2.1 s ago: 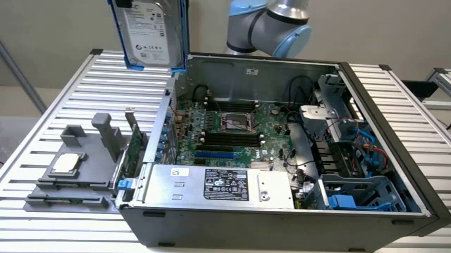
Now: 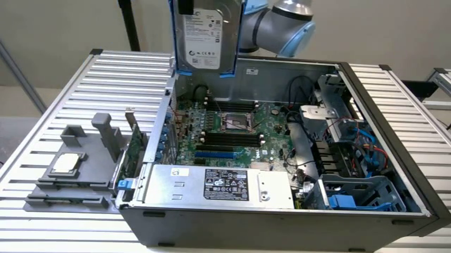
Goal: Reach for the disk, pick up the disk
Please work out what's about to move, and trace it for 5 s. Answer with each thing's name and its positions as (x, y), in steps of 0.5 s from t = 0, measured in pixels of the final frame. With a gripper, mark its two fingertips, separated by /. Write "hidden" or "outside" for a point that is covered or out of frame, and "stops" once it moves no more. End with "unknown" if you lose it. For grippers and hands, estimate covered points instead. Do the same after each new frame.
hard disk in blue caddy: (207, 34) (224, 36) (240, 38) (253, 39) (265, 41) (276, 45) (286, 49) (297, 53) (308, 57) (319, 62) (330, 67)
black robot gripper: (186, 13)/(187, 6) (205, 16)/(206, 9) (222, 19)/(223, 12) (235, 22)/(235, 15) (248, 25)/(247, 18) (258, 29)/(257, 22) (269, 33)/(268, 26) (280, 38)/(279, 30) (292, 42)/(290, 35) (305, 47)/(302, 40) (317, 52)/(314, 45)

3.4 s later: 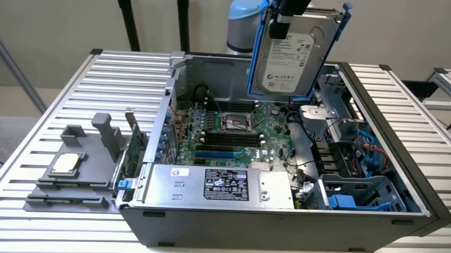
hard disk in blue caddy: (295, 52) (306, 57) (317, 61) (328, 66) (340, 71) (351, 77) (362, 83) (373, 89) (384, 96) (396, 103) (405, 109)
black robot gripper: (278, 37)/(276, 30) (290, 41)/(288, 34) (302, 46)/(300, 39) (314, 51)/(312, 44) (327, 57)/(324, 49) (339, 63)/(335, 55) (350, 69)/(346, 60) (362, 75)/(358, 67) (375, 83)/(370, 74) (389, 91)/(384, 82) (401, 98)/(395, 89)

